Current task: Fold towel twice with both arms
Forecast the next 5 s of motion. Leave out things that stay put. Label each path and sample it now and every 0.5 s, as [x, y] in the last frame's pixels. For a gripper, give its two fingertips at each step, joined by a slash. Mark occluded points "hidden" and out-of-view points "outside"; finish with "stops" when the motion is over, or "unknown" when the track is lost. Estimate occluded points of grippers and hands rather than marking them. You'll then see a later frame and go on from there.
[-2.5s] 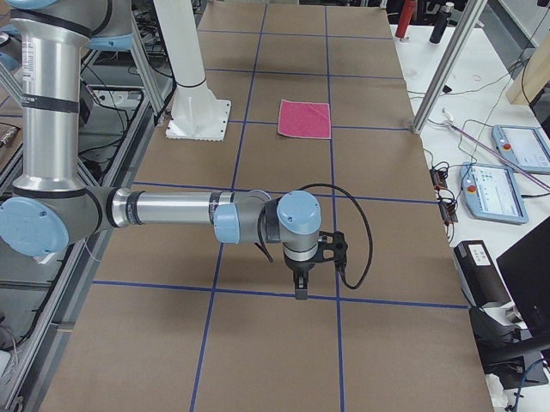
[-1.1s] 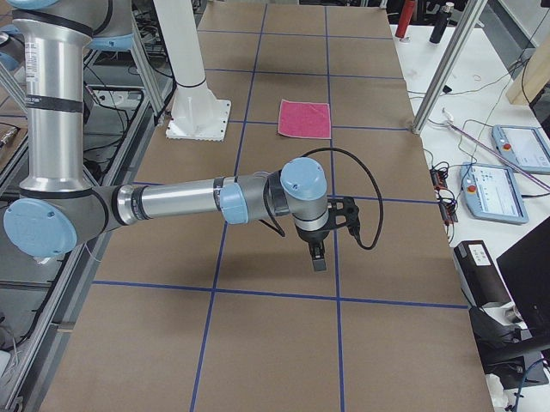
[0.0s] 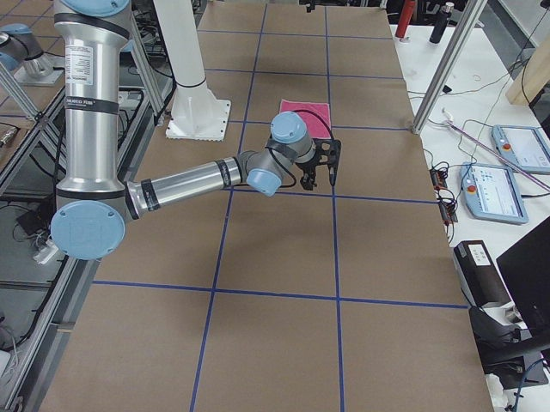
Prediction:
robot's left gripper: [310, 11]/[306, 14] [304, 38]/[305, 42] [299, 61]/[304, 63] [288, 82]/[297, 82] [279, 93]/[288, 93] [278, 99]/[283, 99] [278, 101]/[283, 101] stops
robot's right gripper: [319, 160]/[315, 185] [307, 137]/[299, 160] [299, 132]/[286, 151] [293, 126]/[279, 142] [287, 126]/[273, 142] [285, 123]/[271, 138] [283, 123]/[269, 138] [282, 123]/[268, 138] [281, 123]/[268, 139] [280, 126]/[268, 140] [282, 124]/[270, 136]

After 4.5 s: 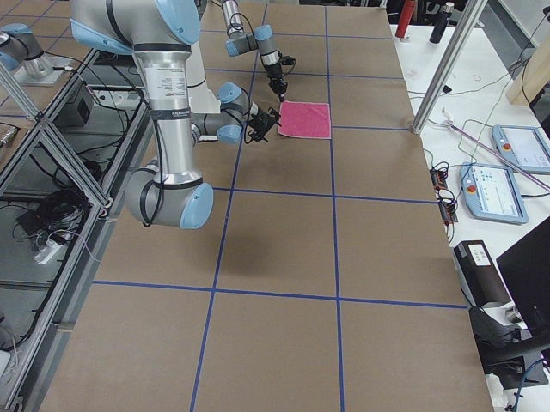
pink and grey towel: [304, 119] [304, 119] [304, 119] [304, 119] [304, 119] [304, 119] [304, 119] [305, 119] [305, 119] [300, 119] [292, 118]
robot's left gripper: [281, 103]/[281, 103] [281, 103]/[281, 103] [281, 102]/[281, 102] [281, 102]/[281, 102] [281, 102]/[281, 102] [281, 103]/[281, 103] [281, 103]/[281, 103] [281, 103]/[281, 103] [281, 102]/[281, 102] [280, 98]/[280, 98] [276, 93]/[276, 93]
robot's right gripper: [280, 126]/[268, 140] [282, 124]/[270, 136] [282, 127]/[272, 137] [282, 128]/[273, 136] [282, 129]/[276, 135] [284, 129]/[277, 136] [284, 130]/[278, 136] [284, 130]/[279, 135] [283, 131]/[283, 131] [276, 124]/[276, 124] [269, 116]/[269, 116]

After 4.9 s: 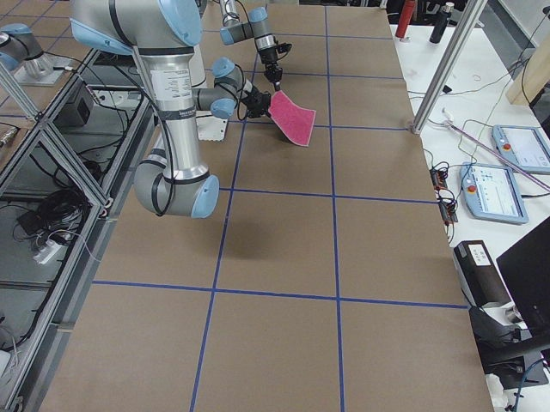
robot's left gripper: [276, 93]/[276, 93] [277, 100]/[277, 100] [282, 102]/[282, 102] [289, 105]/[289, 105] [295, 103]/[295, 103] [299, 103]/[299, 103] [300, 105]/[300, 105] [301, 106]/[301, 106] [303, 106]/[303, 106] [303, 103]/[309, 104] [298, 101]/[305, 104]
robot's right gripper: [269, 116]/[269, 116] [273, 119]/[273, 119] [286, 123]/[286, 123] [291, 129]/[290, 129] [291, 134]/[291, 134] [292, 135]/[292, 135] [294, 135]/[294, 135] [296, 135]/[296, 135] [301, 134]/[298, 137] [308, 125]/[298, 138] [313, 124]/[302, 140]

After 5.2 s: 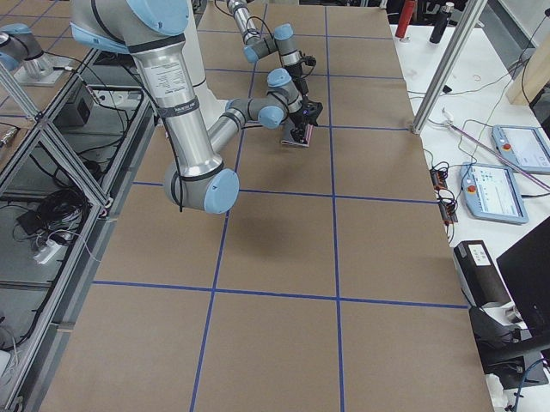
pink and grey towel: [297, 127] [297, 127] [297, 127] [297, 127] [297, 127] [297, 127] [297, 127] [297, 127] [296, 126] [295, 119] [295, 110]
robot's left gripper: [297, 100]/[304, 104] [293, 102]/[300, 105] [293, 105]/[297, 107] [292, 106]/[296, 108] [290, 106]/[294, 109] [289, 107]/[293, 109] [290, 107]/[293, 109] [290, 107]/[292, 109] [291, 108]/[291, 108] [290, 98]/[290, 98] [295, 80]/[295, 80]
robot's right gripper: [316, 127]/[306, 143] [323, 137]/[316, 154] [325, 142]/[320, 159] [325, 143]/[320, 160] [325, 143]/[320, 160] [325, 143]/[320, 160] [325, 143]/[320, 160] [326, 142]/[321, 160] [328, 143]/[323, 160] [329, 146]/[325, 163] [330, 152]/[326, 169]

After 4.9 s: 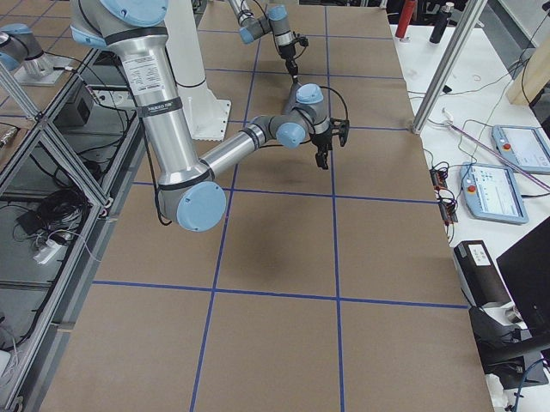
robot's left gripper: [294, 84]/[294, 84] [296, 78]/[296, 78] [294, 91]/[294, 91] [292, 99]/[292, 99] [294, 107]/[294, 107] [296, 112]/[296, 112] [295, 112]/[296, 116] [294, 105]/[296, 113] [302, 79]/[300, 90] [308, 42]/[303, 53] [312, 9]/[306, 18]
robot's right gripper: [330, 151]/[326, 168] [330, 152]/[326, 170] [329, 152]/[326, 170] [329, 153]/[326, 170] [330, 153]/[326, 170] [330, 153]/[326, 170] [330, 153]/[326, 170] [333, 155]/[330, 173] [339, 188]/[340, 208] [323, 241]/[328, 267] [310, 276]/[315, 307]

